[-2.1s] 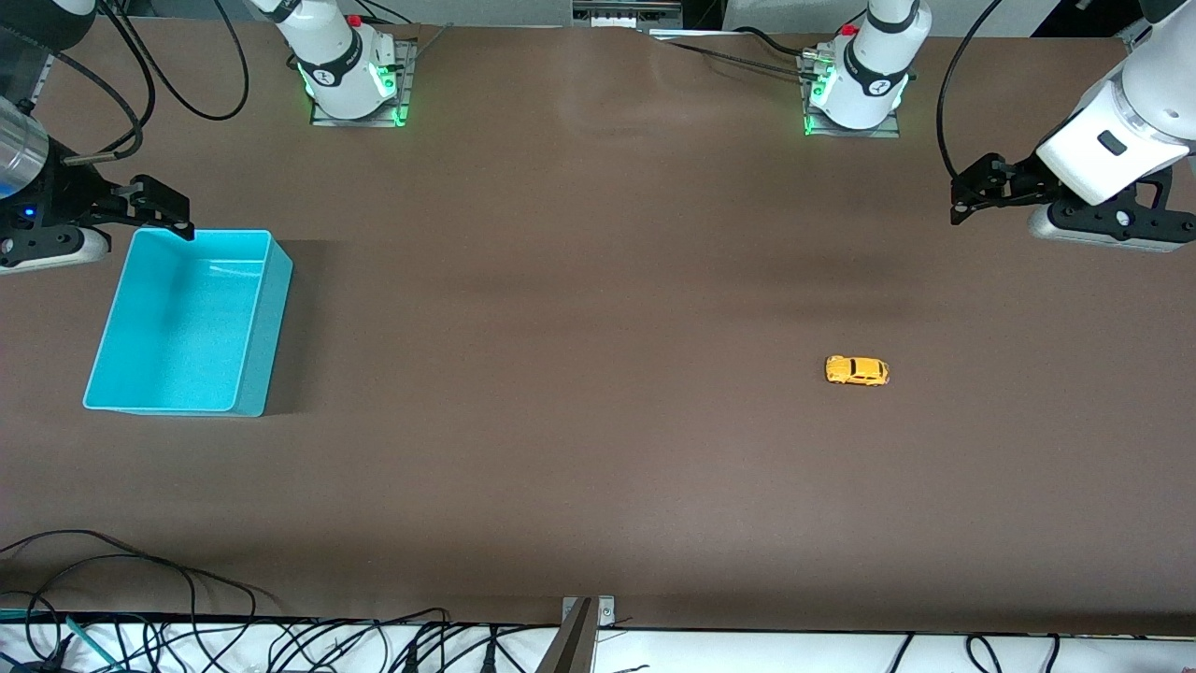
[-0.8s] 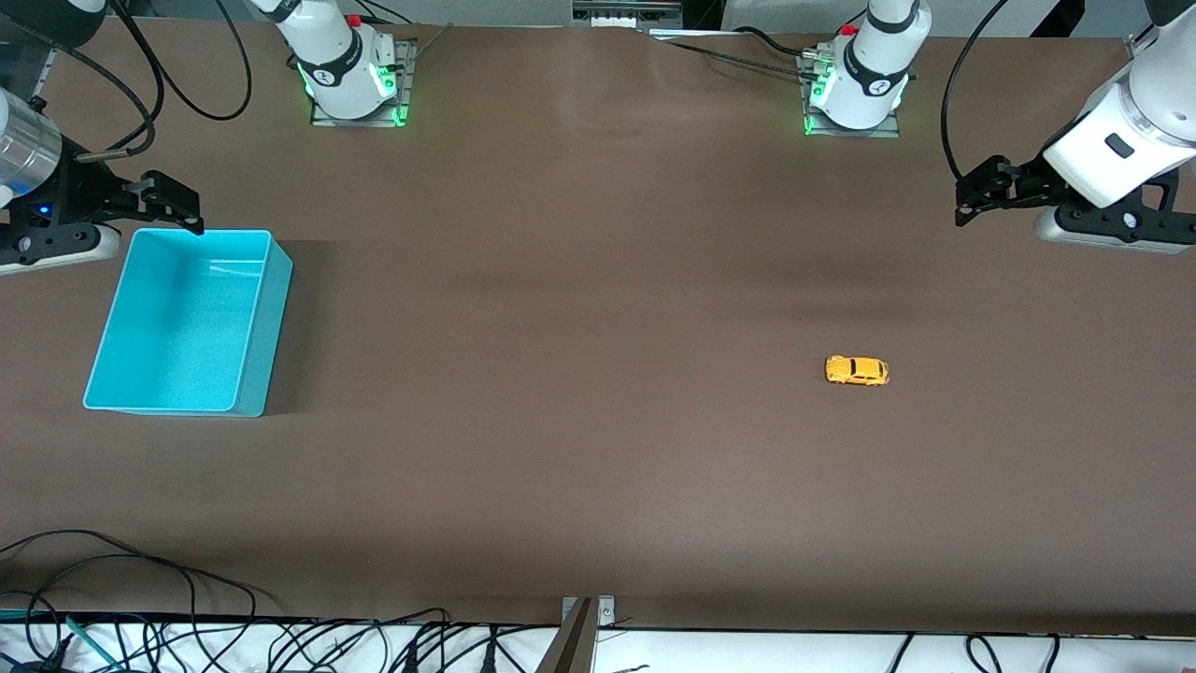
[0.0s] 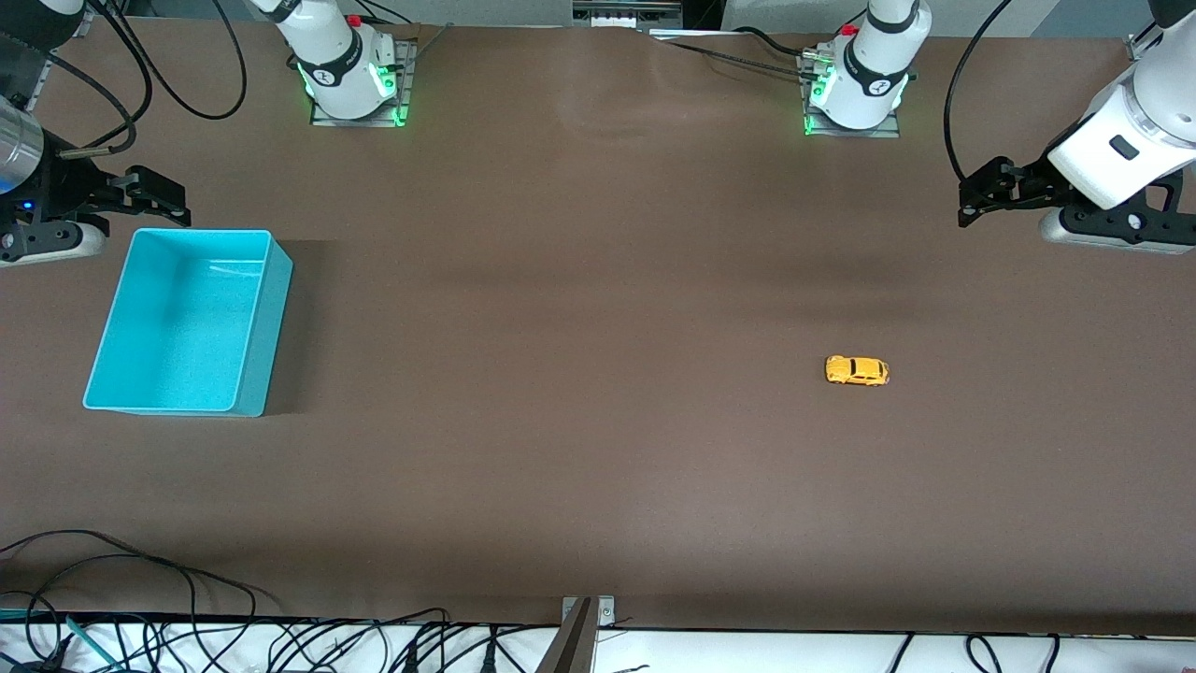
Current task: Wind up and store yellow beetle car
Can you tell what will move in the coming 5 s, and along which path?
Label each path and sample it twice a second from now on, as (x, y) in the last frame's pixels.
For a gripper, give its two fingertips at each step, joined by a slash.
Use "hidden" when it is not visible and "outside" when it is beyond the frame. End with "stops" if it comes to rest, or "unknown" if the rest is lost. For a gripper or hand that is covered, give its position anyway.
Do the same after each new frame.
robot's left gripper: (965, 218)/(1040, 227) (965, 218)/(1040, 227) (964, 218)/(1039, 227) (964, 218)/(1039, 227) (964, 218)/(1039, 227) (953, 212)/(1026, 222) (942, 236)/(1005, 264) (910, 277)/(956, 320) (882, 306)/(914, 352) (860, 338)/(877, 385) (864, 344)/(874, 391)

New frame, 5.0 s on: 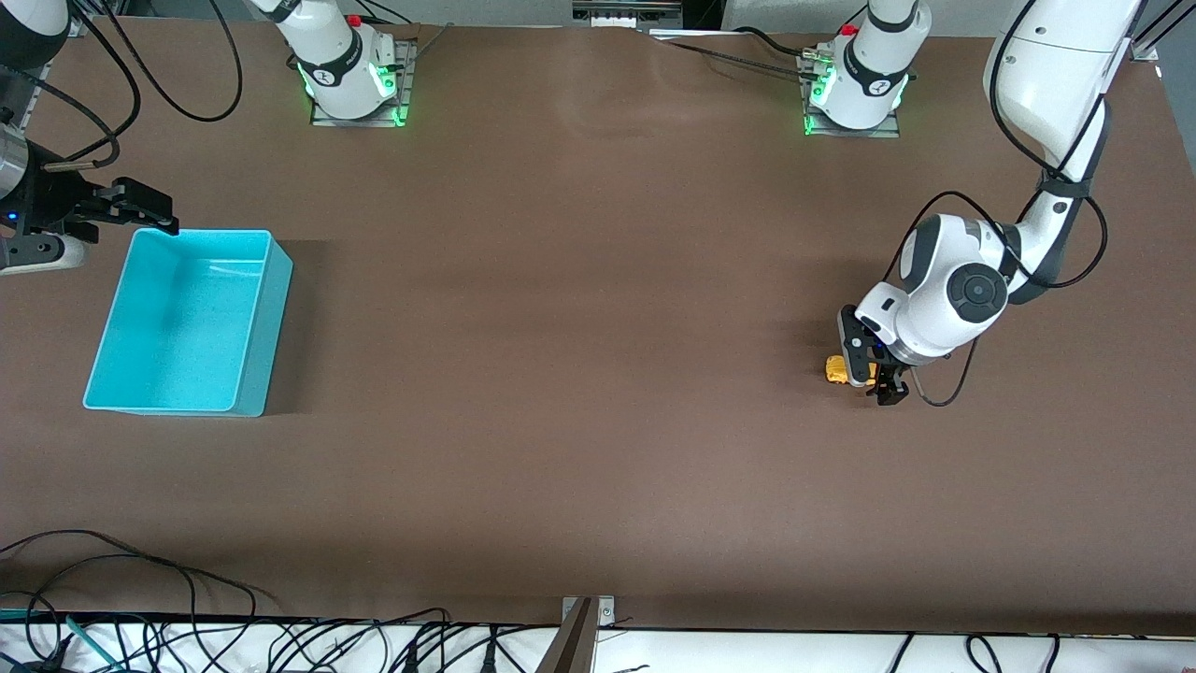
yellow beetle toy car: (856, 370) (856, 370) (860, 370) (897, 373) (934, 375) (966, 377) (949, 376) (787, 365) (496, 349) (326, 344) (329, 348)
robot's left gripper: (864, 344)/(873, 391) (859, 349)/(865, 387) (858, 358)/(861, 380) (862, 358)/(865, 380) (924, 363)/(927, 386) (984, 368)/(988, 390) (977, 364)/(982, 399) (983, 347)/(985, 396) (1019, 319)/(1024, 374) (1060, 292)/(1081, 350) (1052, 264)/(1093, 316)

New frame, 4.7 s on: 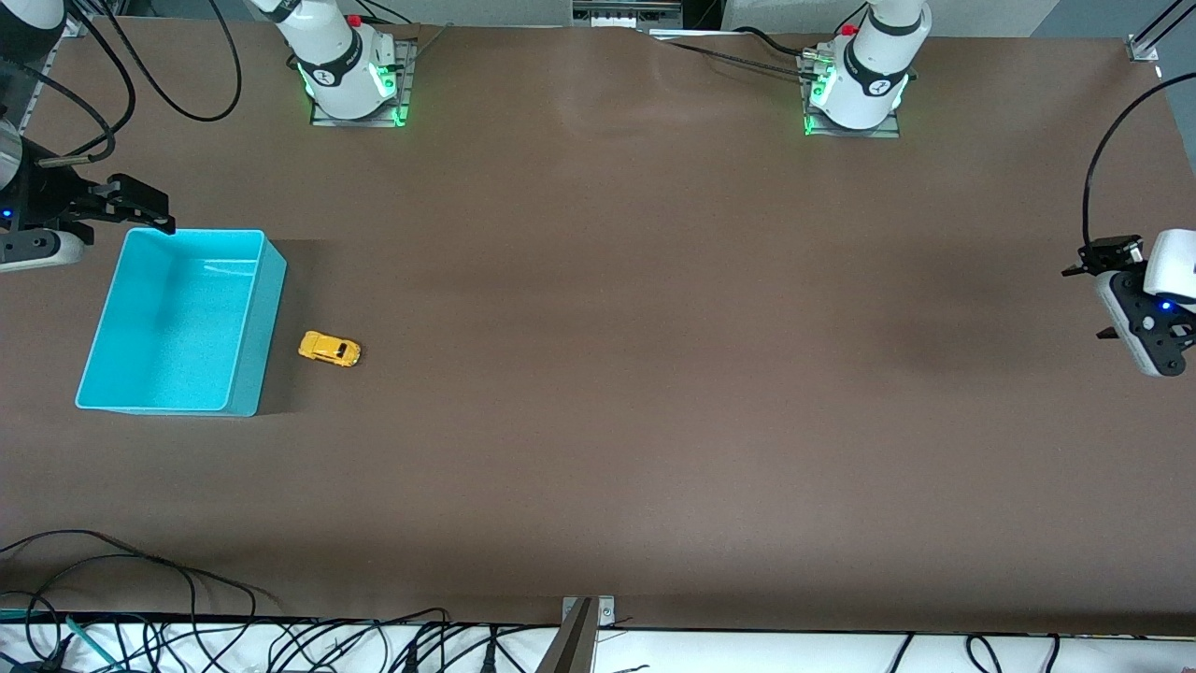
yellow beetle toy car: (329, 348) (329, 348) (329, 348) (329, 348) (329, 348) (329, 348) (329, 348) (329, 348) (327, 348) (309, 338) (263, 315)
robot's left gripper: (1070, 273)/(1102, 330) (1011, 261)/(1063, 306) (973, 247)/(1043, 277) (976, 221)/(1052, 239) (973, 208)/(1048, 221) (980, 207)/(1055, 218) (981, 217)/(1055, 227) (983, 220)/(1058, 230) stops
robot's right gripper: (97, 233)/(170, 224) (103, 240)/(175, 229) (184, 298)/(249, 284) (225, 331)/(281, 304) (265, 350)/(306, 310) (296, 359)/(325, 316) (311, 368)/(337, 326) (320, 367)/(342, 328) (324, 360)/(335, 340) (312, 344)/(323, 321) (285, 310)/(294, 286)

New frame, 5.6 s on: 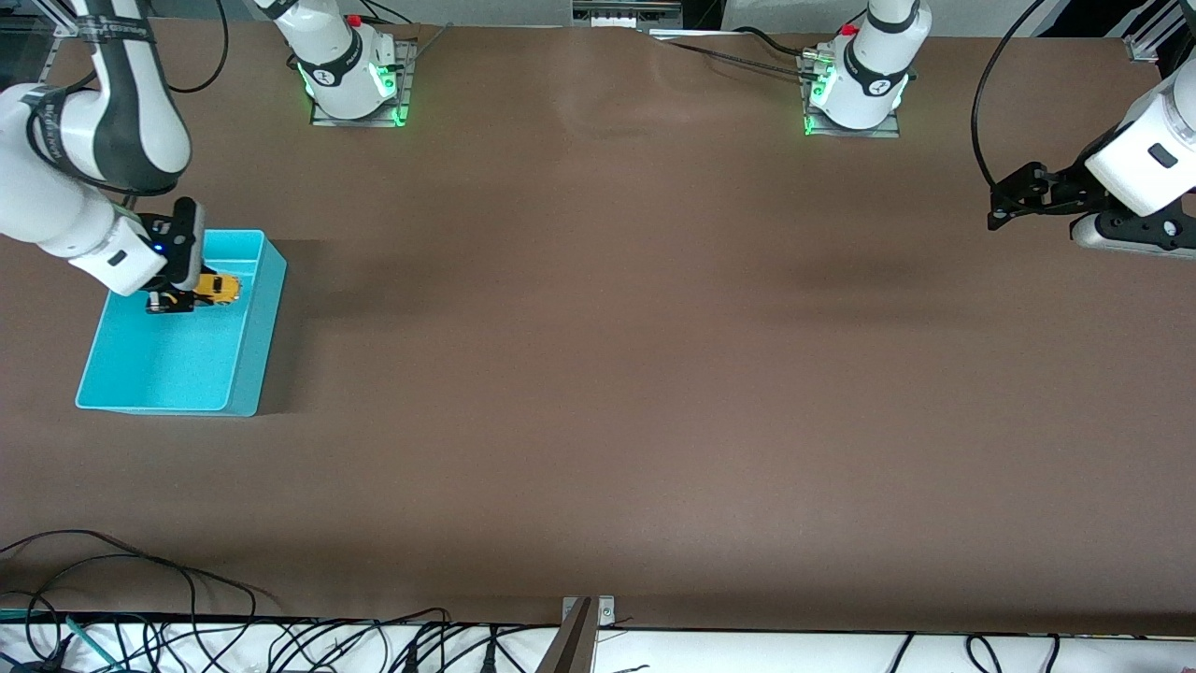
yellow beetle toy car: (209, 288) (180, 280) (188, 292) (196, 299) stops
robot's right gripper: (207, 300)/(210, 275) (177, 290)/(174, 267) (194, 301)/(188, 281) (197, 302)/(191, 282) (201, 311)/(196, 272) (170, 314)/(172, 267) (154, 311)/(174, 260) (169, 312)/(203, 261) (151, 304)/(203, 262) (132, 267)/(198, 243) (125, 230)/(198, 220)

